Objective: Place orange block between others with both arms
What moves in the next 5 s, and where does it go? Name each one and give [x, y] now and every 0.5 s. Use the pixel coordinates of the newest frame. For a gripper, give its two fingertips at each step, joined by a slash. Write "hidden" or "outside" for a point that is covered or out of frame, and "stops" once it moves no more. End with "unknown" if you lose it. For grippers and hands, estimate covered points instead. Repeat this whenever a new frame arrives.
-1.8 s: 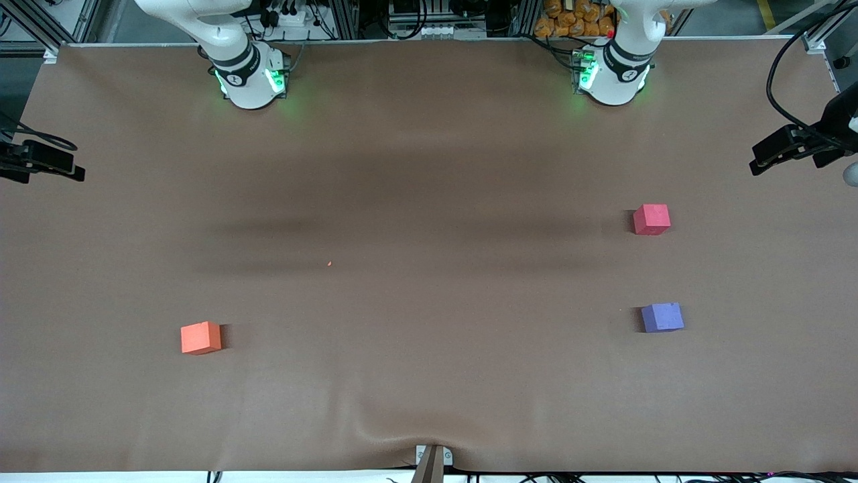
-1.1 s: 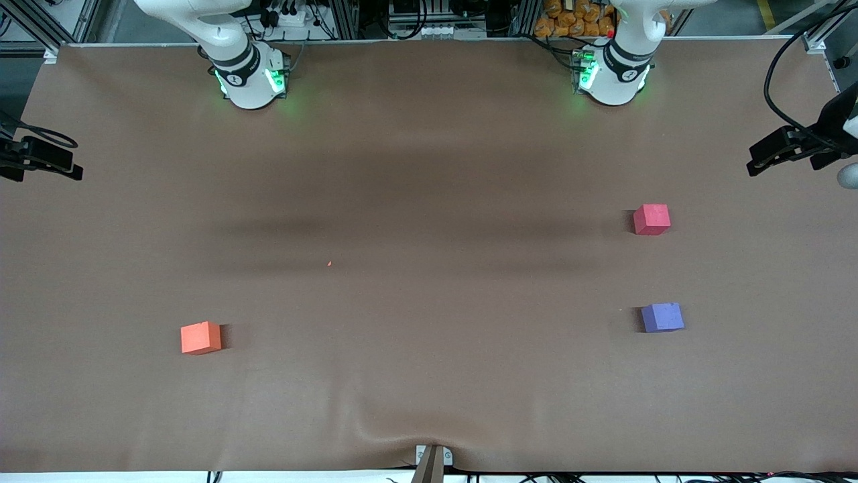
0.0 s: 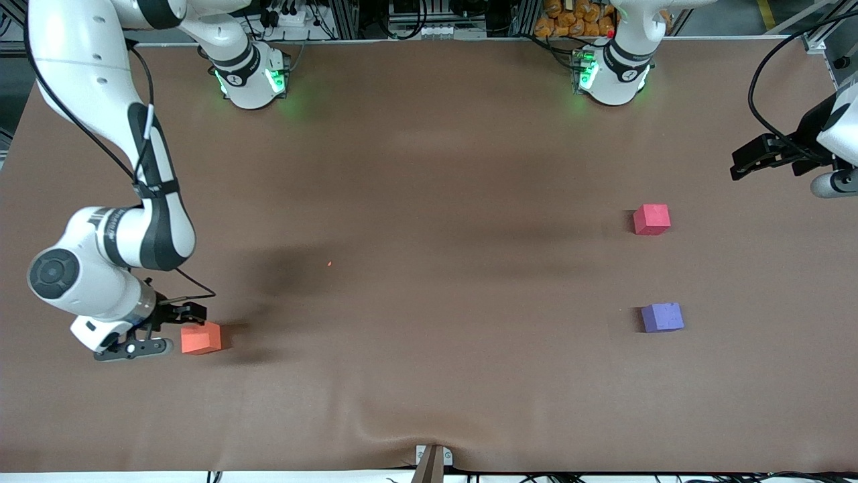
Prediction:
orange block: [201, 338] [201, 338] [201, 338] [204, 338] [218, 340] [264, 339] [377, 292] [459, 255] [471, 249] stops
robot's left gripper: [735, 176]/[792, 171] [730, 176]/[786, 171] [728, 178]/[784, 173] [723, 178]/[778, 174] [716, 179]/[771, 176] [710, 181]/[764, 179] [705, 189]/[759, 187] [702, 189]/[755, 187] [699, 189]/[752, 187] [680, 194]/[732, 192] [617, 213]/[665, 208]
robot's right gripper: [158, 327]/[199, 322] [172, 341]/[211, 334] [172, 344]/[211, 336] [179, 345]/[217, 338] [196, 347]/[219, 343] [249, 348]/[271, 344] [383, 298]/[403, 294] [452, 255]/[471, 254] [457, 251]/[480, 249] [446, 261]/[479, 259] [358, 258]/[396, 258]

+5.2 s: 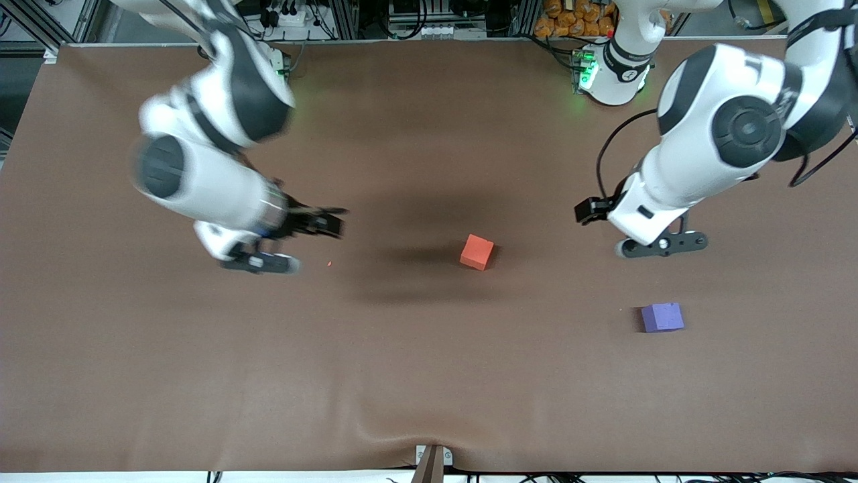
orange block: [476, 252] [476, 252] [476, 252] [476, 252] [476, 252] [476, 252] [476, 252] [476, 252] [476, 252] [476, 252] [497, 263]
robot's left gripper: [585, 221]/[631, 216] [543, 238]/[587, 231] [483, 249]/[521, 238] [452, 255]/[487, 245] [451, 255]/[486, 245] [453, 252]/[489, 251] [456, 248]/[491, 254] [455, 247]/[488, 257] [455, 247]/[487, 259] [457, 244]/[488, 258] [465, 248]/[485, 258]
robot's right gripper: [293, 231]/[335, 233] [147, 185]/[193, 187] [66, 186]/[115, 181] [48, 196]/[101, 192] [46, 197]/[100, 192] [48, 199]/[102, 194] [49, 200]/[103, 195] [49, 201]/[104, 195] [50, 200]/[104, 195] [47, 200]/[102, 195] [37, 180]/[93, 174]

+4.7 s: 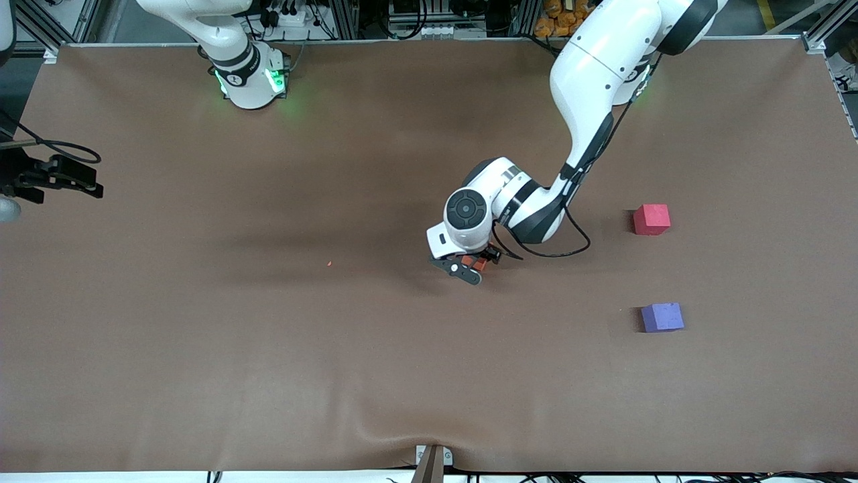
orange block: [475, 254] [514, 269] hidden [656, 260] [665, 262] [669, 265] [665, 266] [661, 267] stops
robot's left gripper: [460, 244]/[487, 257] [479, 261]/[500, 270] [577, 266]/[604, 270] [626, 253]/[654, 254] [659, 259]/[685, 261] [661, 263]/[687, 266] [655, 263]/[679, 265] [652, 266]/[675, 267] [646, 266]/[668, 267] [647, 268]/[667, 269] [656, 276]/[693, 277]
robot's right gripper: [44, 197]/[99, 192] [33, 178]/[90, 172] stops

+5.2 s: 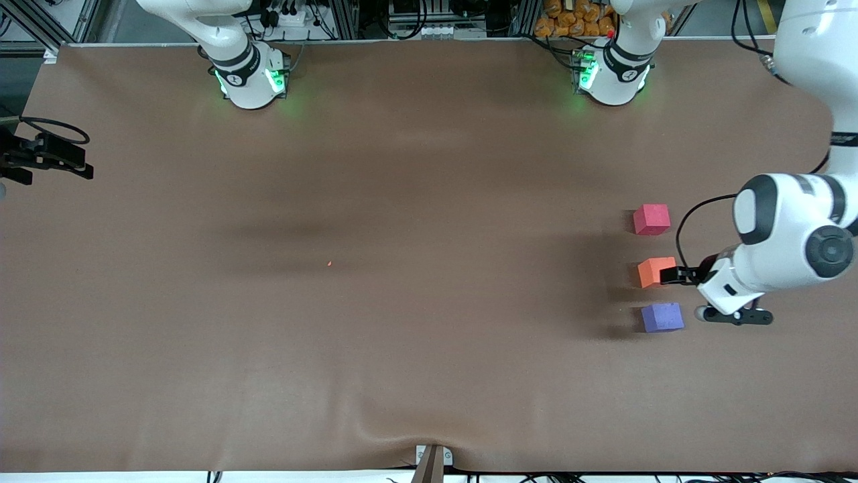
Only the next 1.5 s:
robot's left gripper: [665, 281]/[704, 283] [726, 266]/[776, 267] [767, 201]/[828, 200] [758, 174]/[818, 174]

